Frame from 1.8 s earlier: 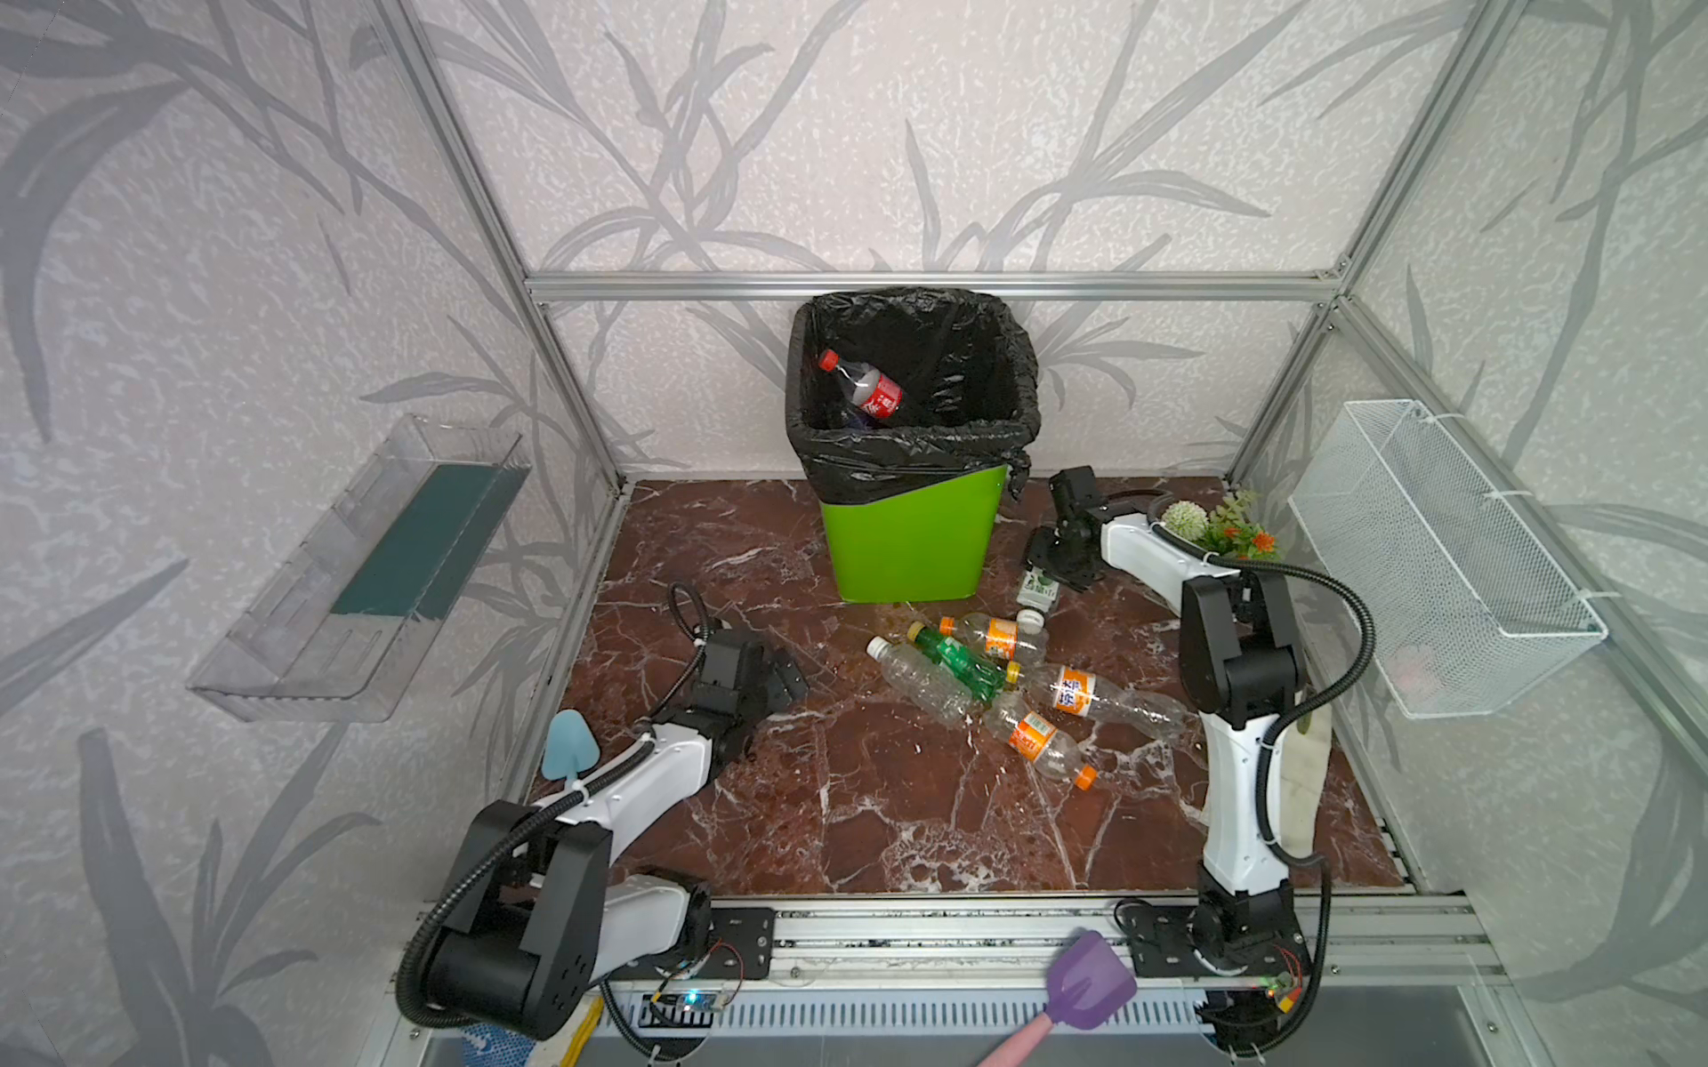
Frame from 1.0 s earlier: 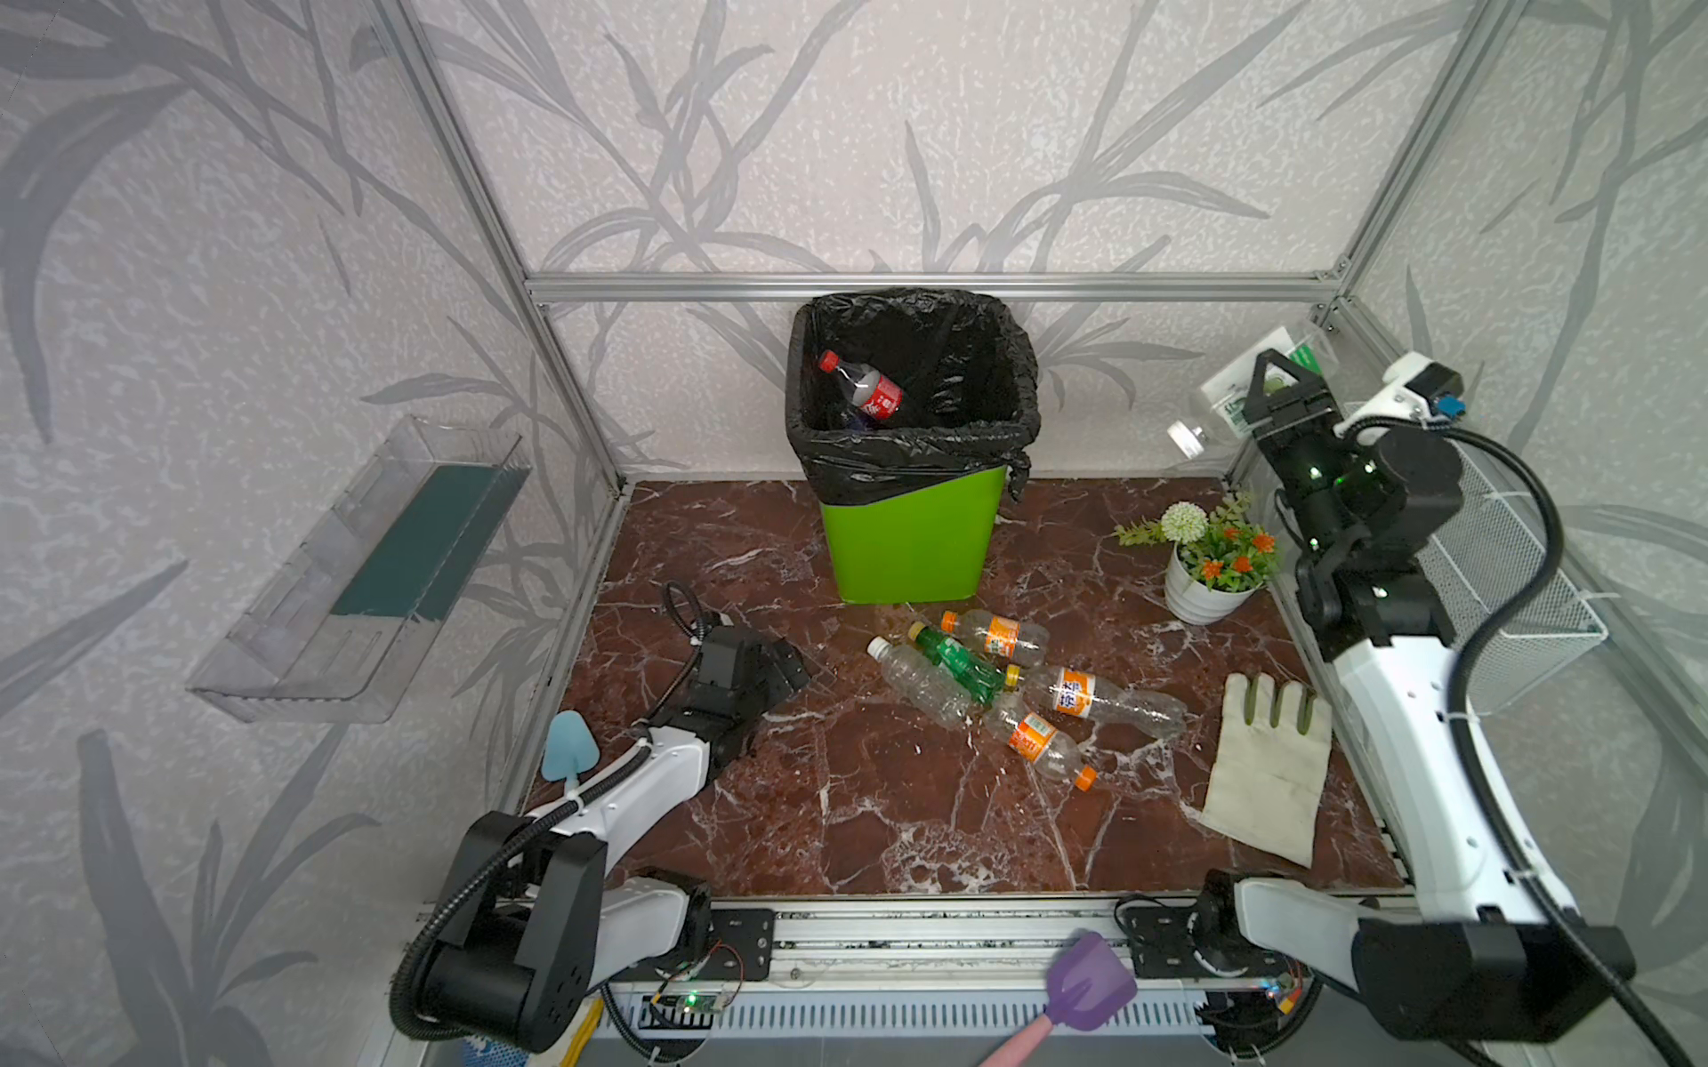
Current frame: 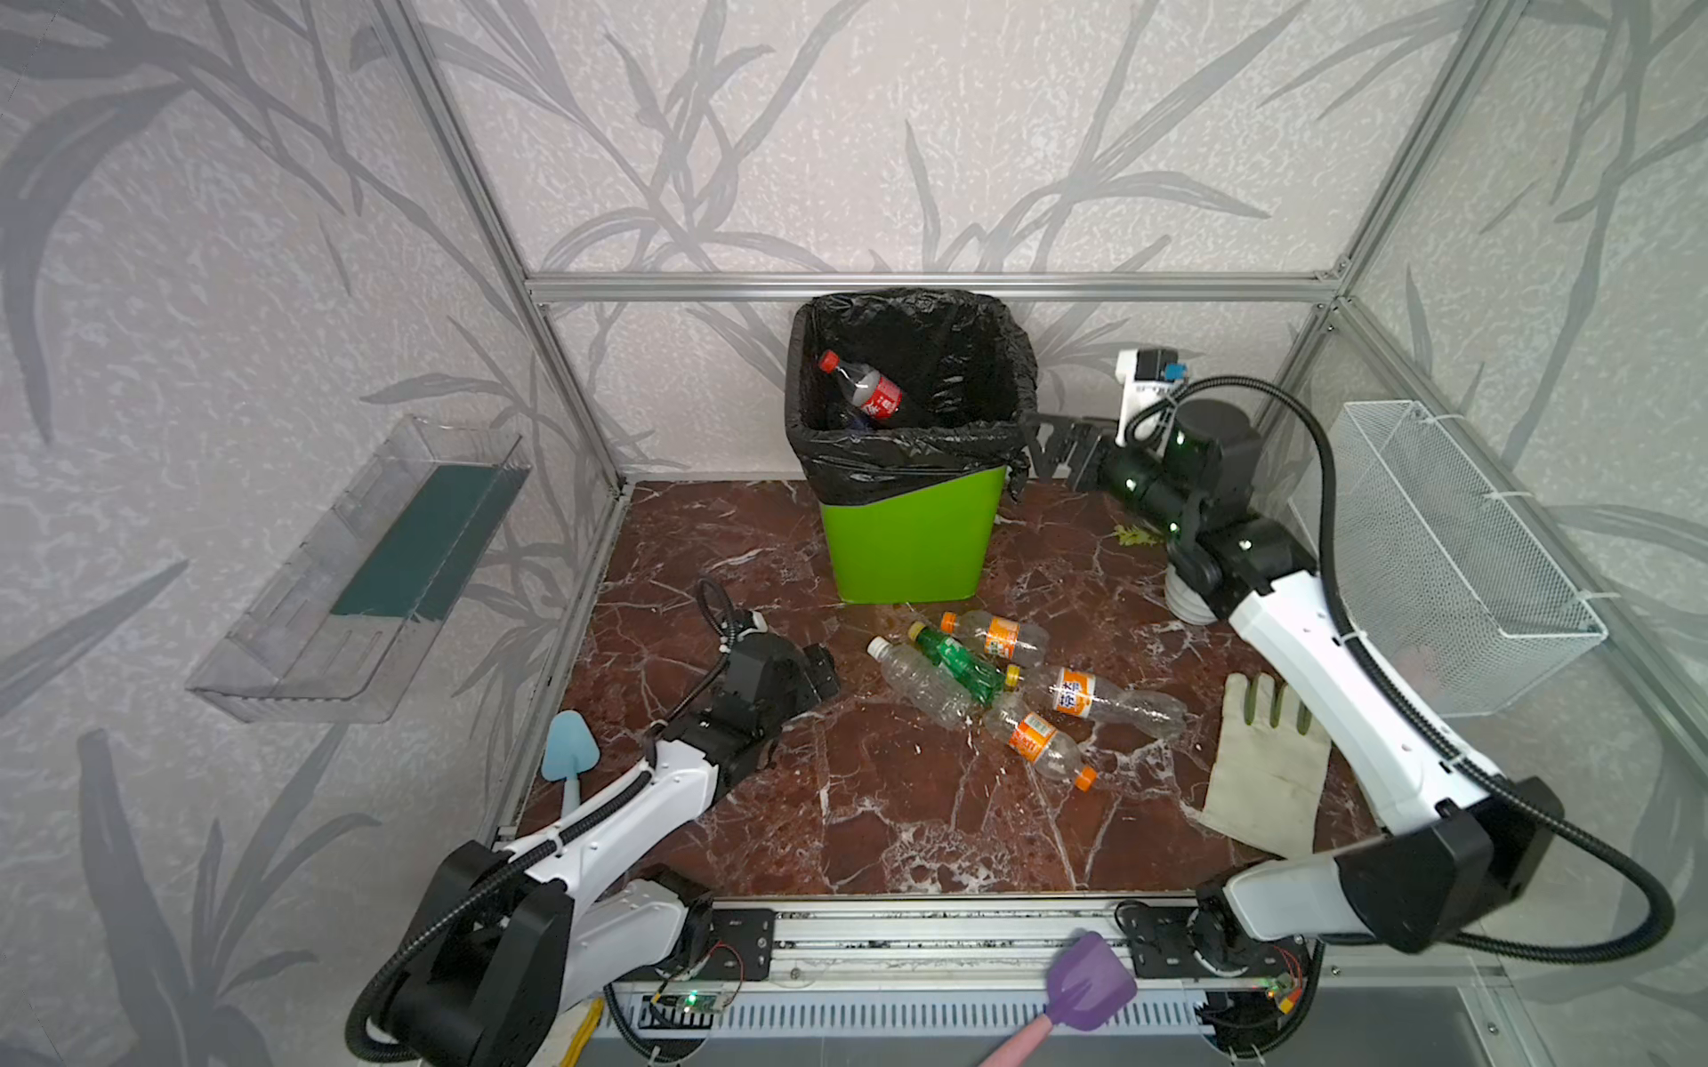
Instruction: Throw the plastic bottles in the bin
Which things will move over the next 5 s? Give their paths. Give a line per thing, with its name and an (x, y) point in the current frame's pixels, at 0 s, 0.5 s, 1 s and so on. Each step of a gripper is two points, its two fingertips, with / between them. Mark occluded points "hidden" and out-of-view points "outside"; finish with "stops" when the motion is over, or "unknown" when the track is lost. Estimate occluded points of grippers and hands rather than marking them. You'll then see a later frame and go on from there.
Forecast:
clear bottle with white cap: (923, 683) (923, 683) (931, 686) (923, 688) (905, 678) (656, 486) (870, 412) hidden hidden hidden hidden
robot's left gripper: (774, 684)/(830, 656) (843, 689)/(891, 655) (895, 693)/(928, 658) (911, 688)/(932, 659) (884, 669)/(904, 645) (593, 480)/(626, 458) (853, 329)/(919, 318) (782, 330)/(868, 329) (782, 469)/(858, 471) (760, 557)/(833, 552) (720, 576)/(793, 562)
robot's right gripper: (1025, 414)/(1083, 419) (1133, 580)/(1196, 595) (1148, 608)/(1207, 627) (1151, 610)/(1211, 630) (1153, 612)/(1212, 634) (1168, 601)/(1225, 629) (1154, 594)/(1207, 617) (1153, 617)/(1207, 646) (1150, 645)/(1196, 692) (1083, 660)/(1144, 672) (1004, 718)/(1053, 694)

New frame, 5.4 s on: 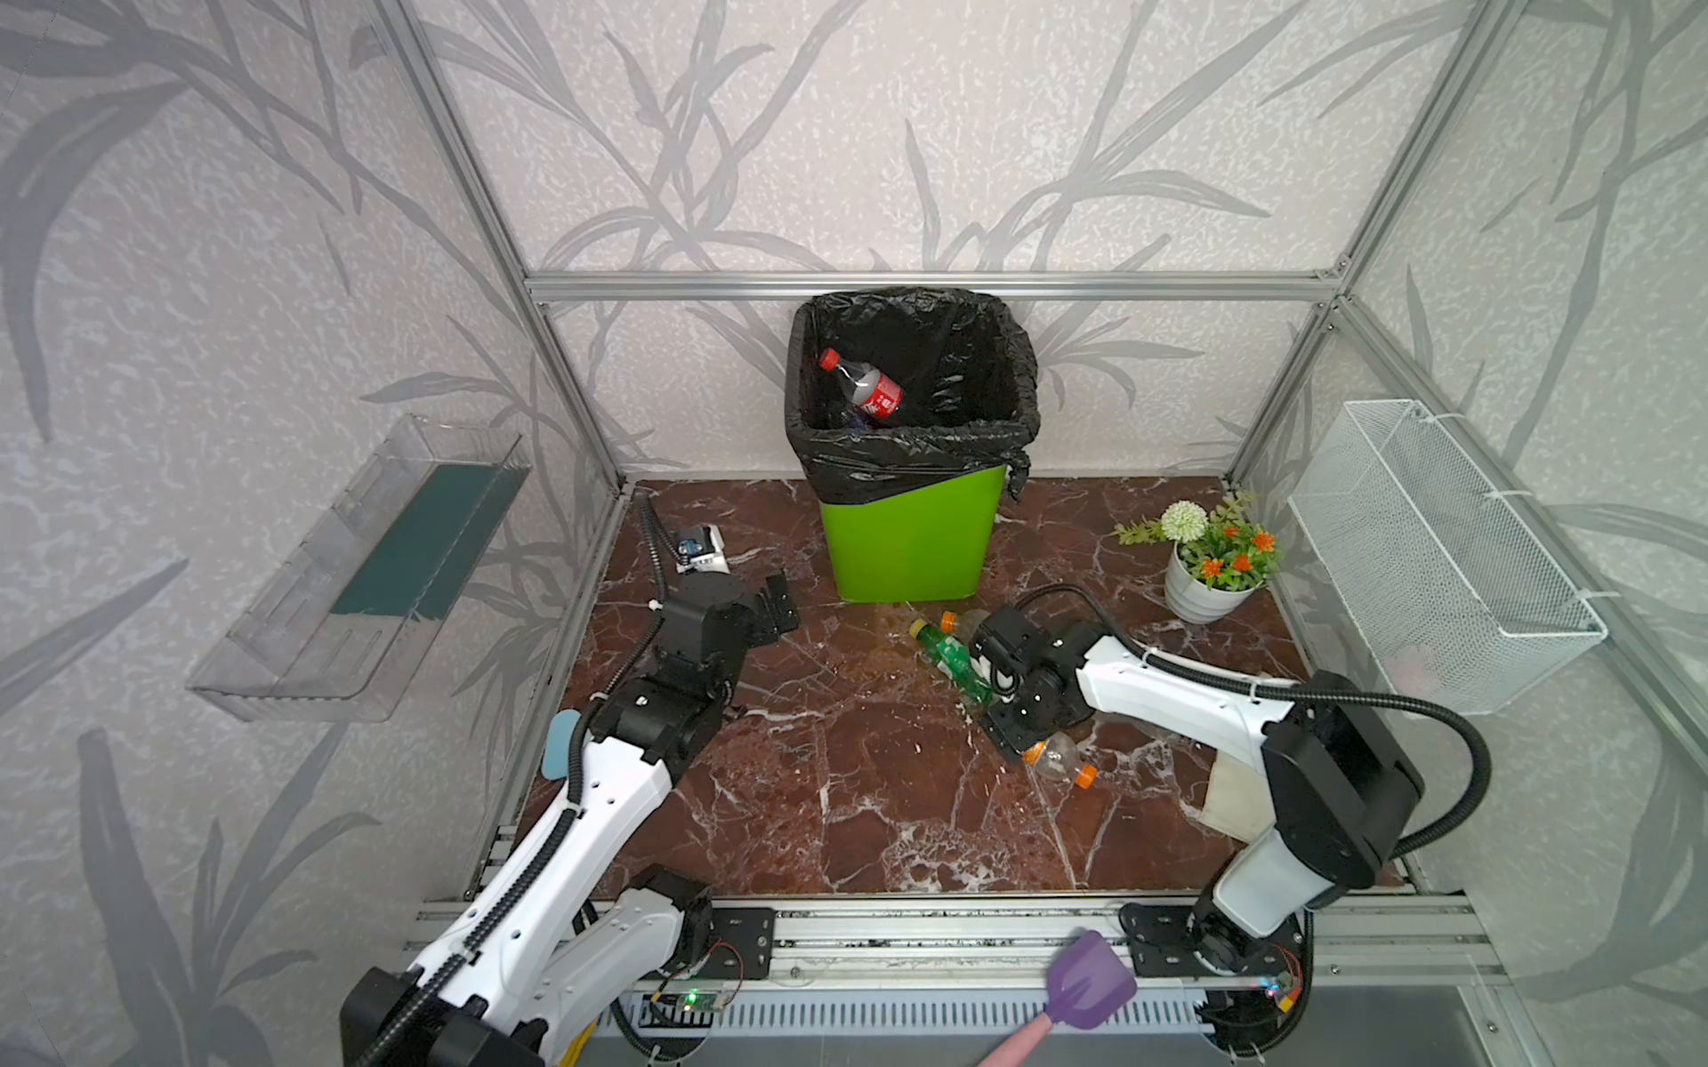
orange-label bottle with orange cap: (1041, 742) (1030, 758) (1091, 603) (1060, 435) (961, 301) hidden hidden hidden hidden hidden hidden
green plastic bottle: (961, 662) (958, 656) (944, 684) (937, 699) (937, 699) (937, 699) (937, 701) (937, 707) (953, 698) stops
robot's left gripper: (707, 590)/(779, 573) (700, 597)/(773, 577) (699, 603)/(772, 583) (737, 641)/(799, 619) (773, 675)/(831, 649) (818, 678)/(879, 656) (877, 701)/(934, 669) (904, 721)/(953, 679) (934, 705)/(970, 668) (918, 703)/(945, 675) (875, 707)/(907, 683)
robot's right gripper: (997, 749)/(1039, 719) (1003, 761)/(1029, 736) (990, 645)/(1021, 622) (1148, 393)/(1201, 377) (927, 371)/(993, 356) (1117, 320)/(1205, 312) (1144, 514)/(1221, 519) (1163, 615)/(1233, 635) (1170, 621)/(1239, 643) stops

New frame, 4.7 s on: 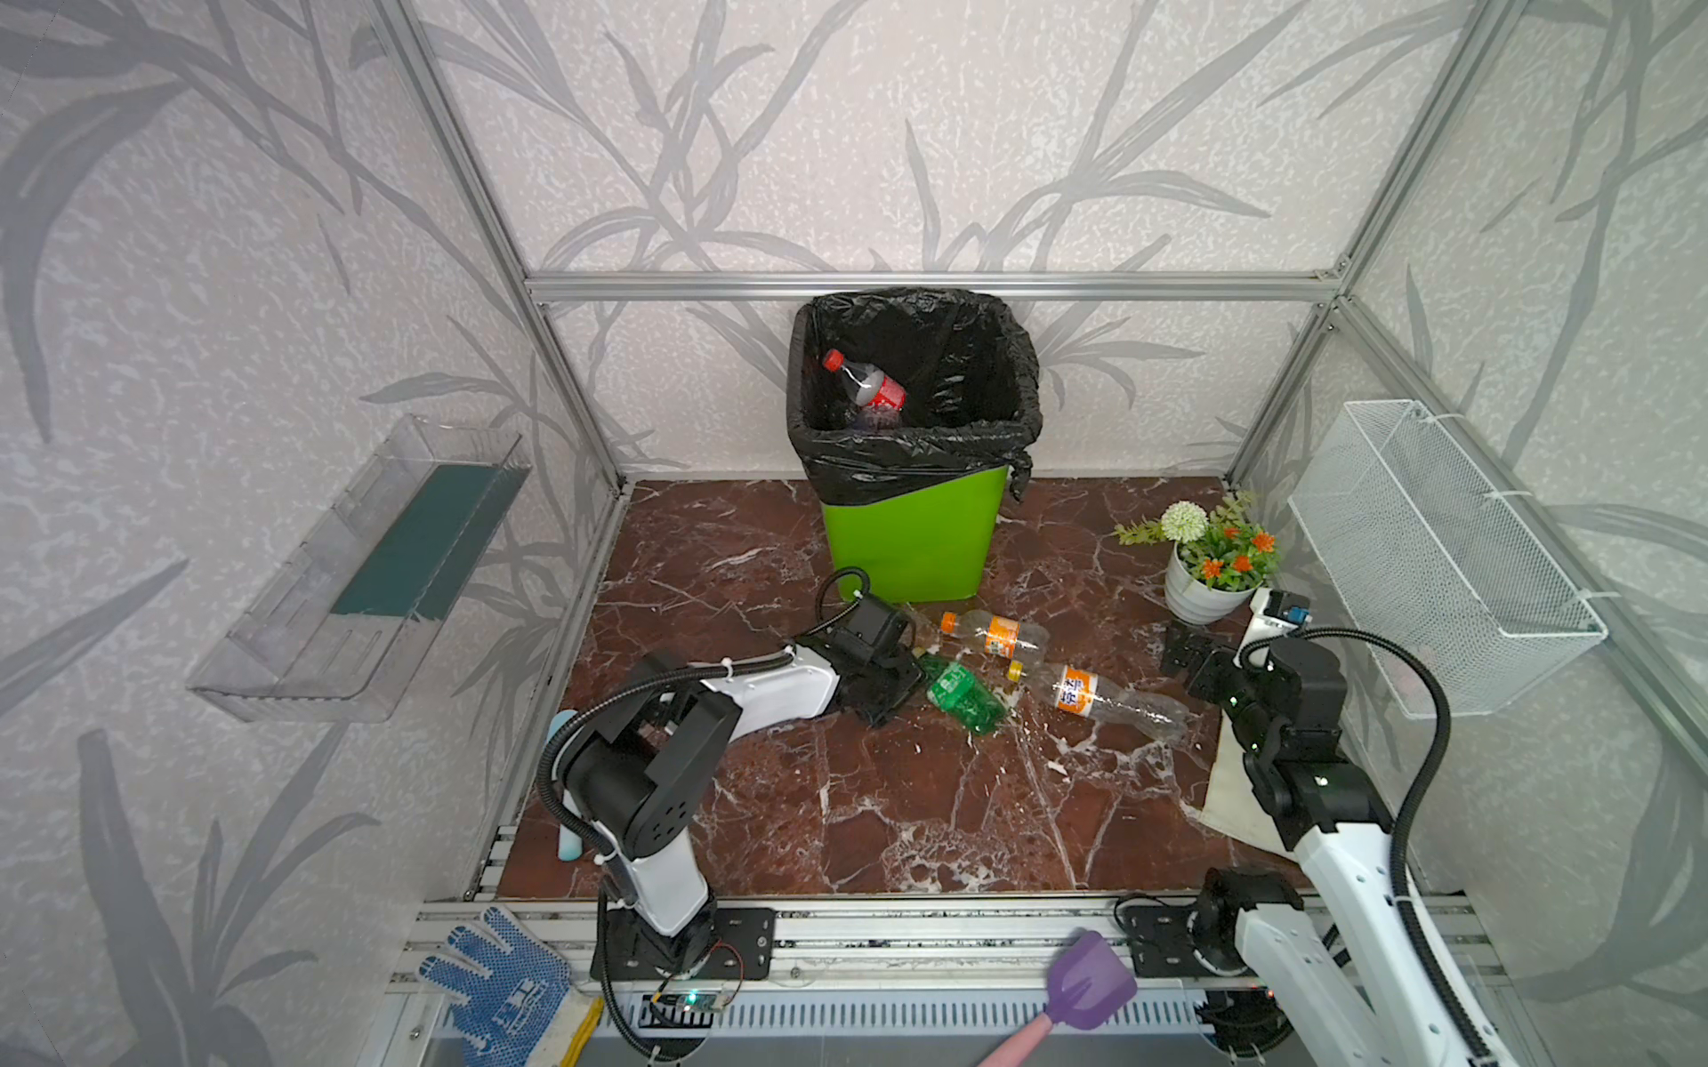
green plastic bottle: (961, 694) (958, 696) (958, 699) (958, 699) (950, 702) (941, 688) (915, 545) (882, 306) (935, 372) (948, 400) (947, 400)
robot's left gripper: (897, 706)/(924, 678) (877, 698)/(921, 669) (906, 702)/(960, 667) (920, 701)/(974, 663) (926, 710)/(965, 682) (916, 705)/(947, 682) (863, 537)/(903, 522) (796, 284)/(861, 270) (866, 352)/(947, 354) (812, 420)/(895, 424) (798, 497)/(876, 506)
robot's right gripper: (1173, 624)/(1240, 648) (1172, 623)/(1239, 648) (1169, 628)/(1235, 653) (1167, 635)/(1232, 662) (1172, 635)/(1236, 663) (1173, 635)/(1236, 663) (1182, 611)/(1246, 640) (1170, 600)/(1225, 628) (1166, 614)/(1219, 648) (1137, 673)/(1176, 726) (1106, 691)/(1144, 748)

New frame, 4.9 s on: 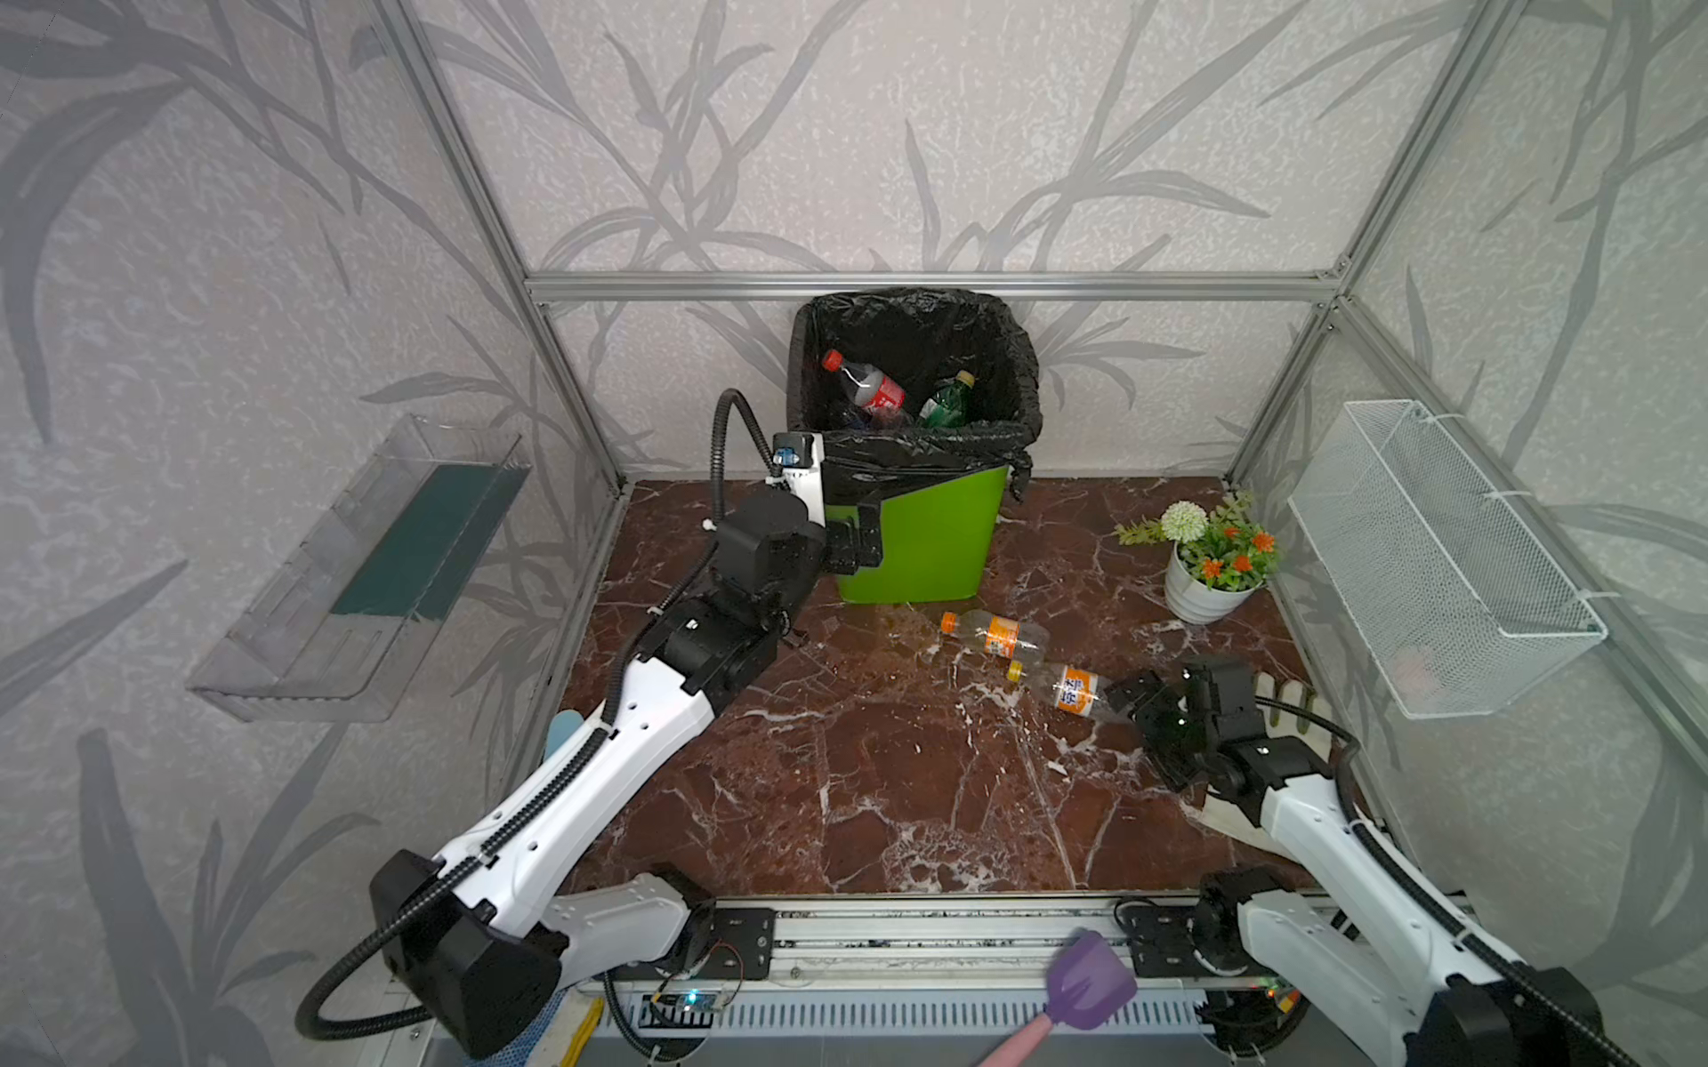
long orange-label bottle with yellow cap: (1100, 699) (1097, 691) (1097, 683) (1110, 702) (1133, 638) (1298, 426) (1051, 345) (899, 375) (875, 389) stops
robot's left gripper: (801, 488)/(880, 496) (792, 516)/(869, 523) (782, 522)/(861, 528) (774, 528)/(853, 533) (767, 564)/(843, 565) (759, 630)/(828, 623) (770, 632)/(837, 623) (774, 637)/(840, 627) (749, 664)/(815, 645) (737, 673)/(802, 649) (730, 676)/(795, 650)
robot's right gripper: (1106, 691)/(1145, 748) (1103, 679)/(1142, 736) (1103, 667)/(1144, 718) (1105, 683)/(1134, 715) (1094, 617)/(1116, 636) (1315, 389)/(1347, 402) (1050, 227)/(1085, 243) (1068, 310)/(1129, 321) (1028, 575)/(1082, 560) (970, 646)/(1005, 599) (979, 665)/(1000, 617)

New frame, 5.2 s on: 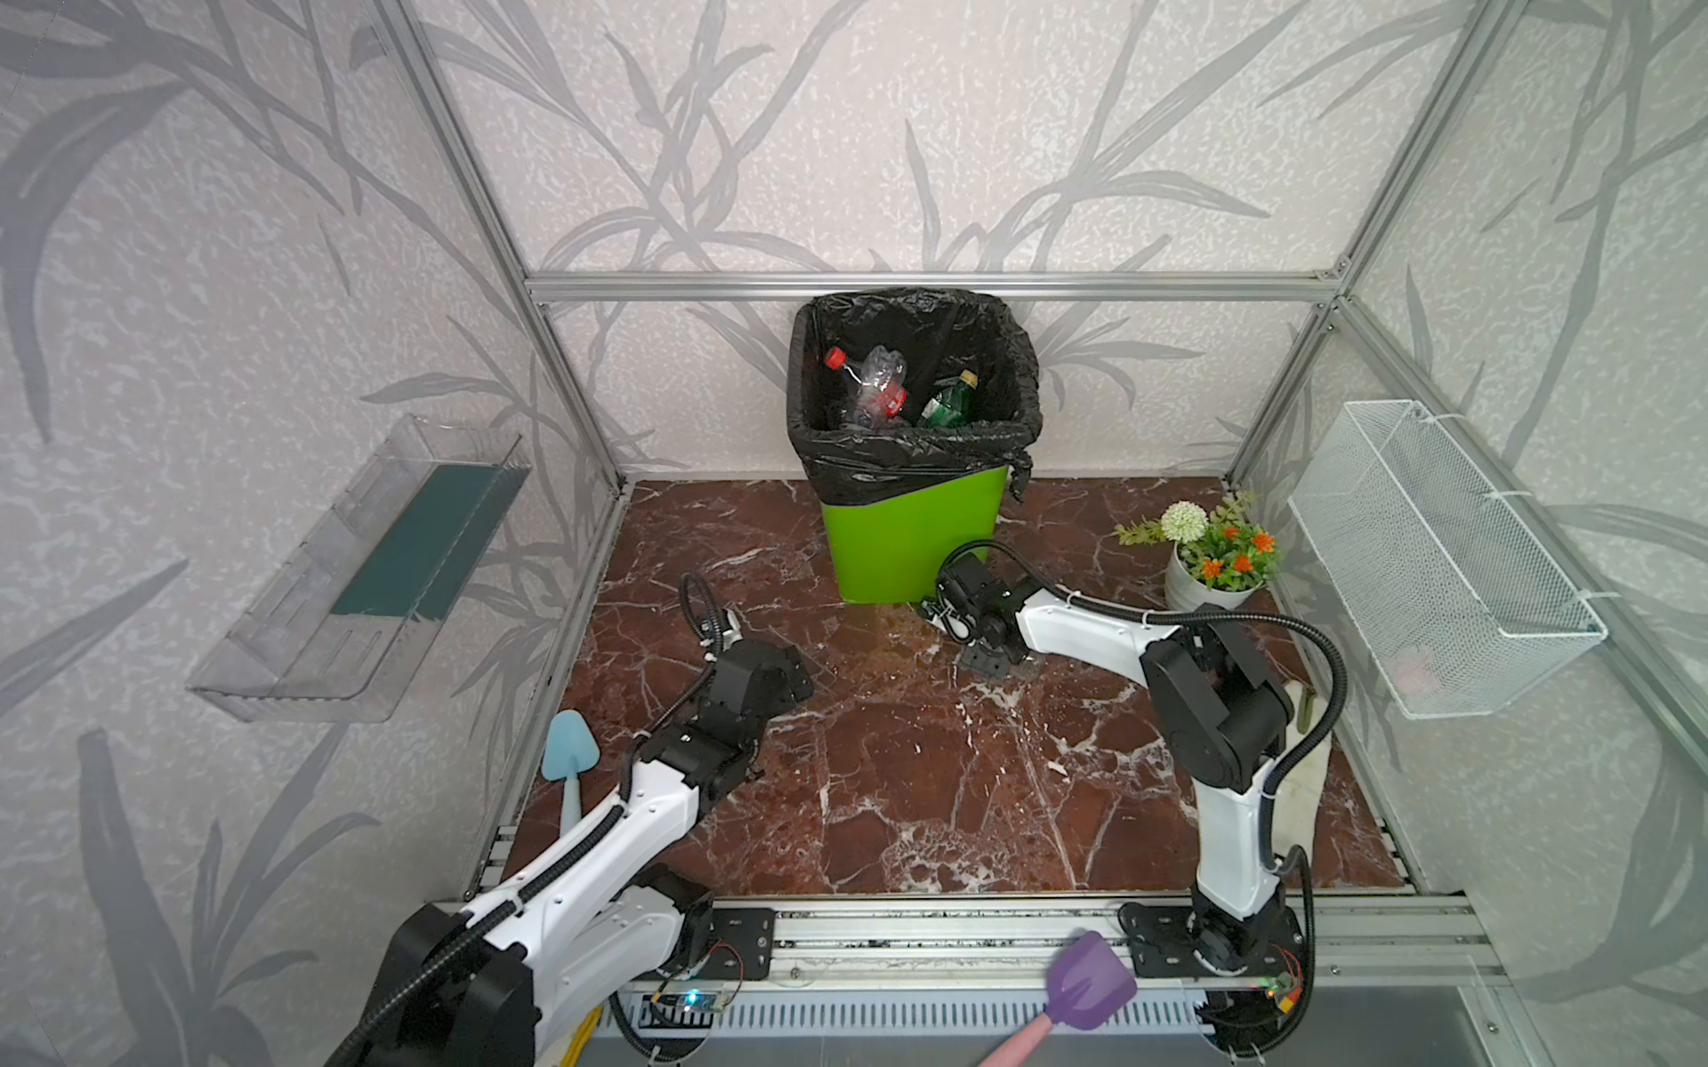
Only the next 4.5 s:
small orange-label bottle with orange cap: hidden hidden (1040, 502) (973, 422) hidden hidden hidden hidden hidden hidden
robot's left gripper: (727, 679)/(791, 654) (722, 681)/(787, 655) (710, 691)/(773, 663) (723, 683)/(786, 657) (714, 678)/(778, 652) (695, 672)/(762, 646) (680, 666)/(749, 642) (664, 666)/(735, 642) (638, 653)/(710, 631) (654, 646)/(720, 631)
robot's right gripper: (985, 662)/(1000, 624) (985, 629)/(1002, 601) (1116, 455)/(1164, 425) (910, 311)/(983, 279) (1021, 366)/(1104, 337) (1101, 547)/(1177, 533) (1129, 632)/(1202, 628) (1101, 634)/(1166, 627) (1097, 618)/(1161, 612) (1097, 619)/(1161, 613)

